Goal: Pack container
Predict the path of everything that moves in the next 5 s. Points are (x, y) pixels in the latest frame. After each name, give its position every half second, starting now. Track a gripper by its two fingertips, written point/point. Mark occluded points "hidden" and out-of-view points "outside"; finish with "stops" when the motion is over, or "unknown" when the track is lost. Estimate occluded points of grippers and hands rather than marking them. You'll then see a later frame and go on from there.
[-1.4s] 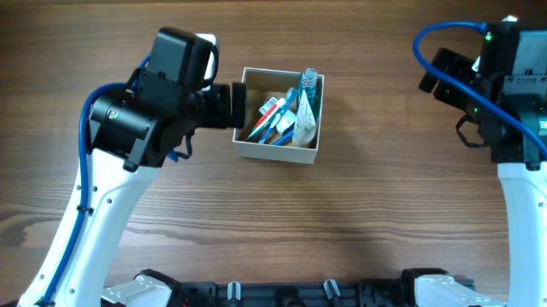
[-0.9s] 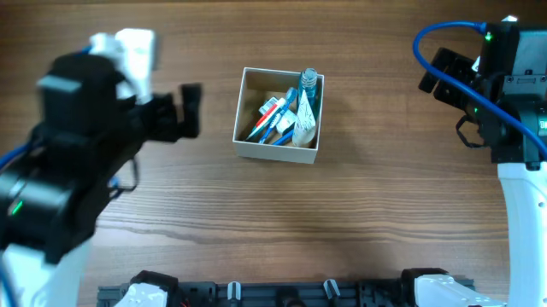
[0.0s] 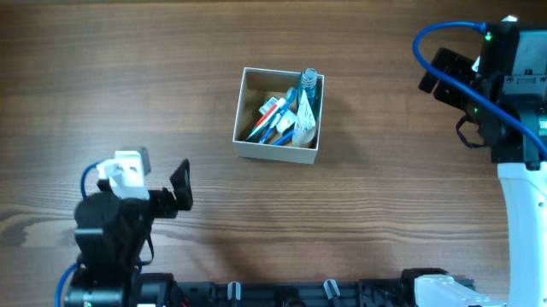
robot's left gripper: (137, 161)/(186, 161) (148, 177)/(194, 179) (152, 181)/(196, 183) (153, 182)/(197, 184) (157, 187)/(199, 189) stops
robot's right gripper: (435, 66)/(488, 87) (435, 66)/(488, 87) (435, 66)/(488, 87) (435, 66)/(488, 87) (435, 66)/(488, 87) (435, 66)/(488, 87) (434, 48)/(488, 65) (408, 114)/(463, 113) (390, 165)/(438, 162) (378, 173)/(422, 168) (375, 174)/(418, 168)

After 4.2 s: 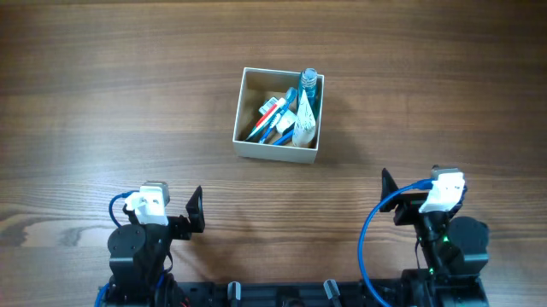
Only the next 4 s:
robot's right gripper: (385, 170)/(432, 167) (375, 174)/(419, 168) stops

